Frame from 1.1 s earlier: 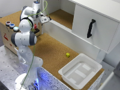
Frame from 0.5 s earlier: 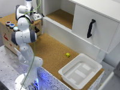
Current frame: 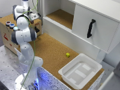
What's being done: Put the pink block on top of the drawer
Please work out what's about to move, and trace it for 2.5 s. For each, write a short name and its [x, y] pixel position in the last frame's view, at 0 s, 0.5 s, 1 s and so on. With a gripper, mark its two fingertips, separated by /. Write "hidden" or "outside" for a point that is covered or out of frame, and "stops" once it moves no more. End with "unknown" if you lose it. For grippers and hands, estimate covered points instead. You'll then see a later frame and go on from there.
gripper: [27, 22]/[25, 23] [26, 22]/[24, 23] [27, 21]/[22, 23] stops

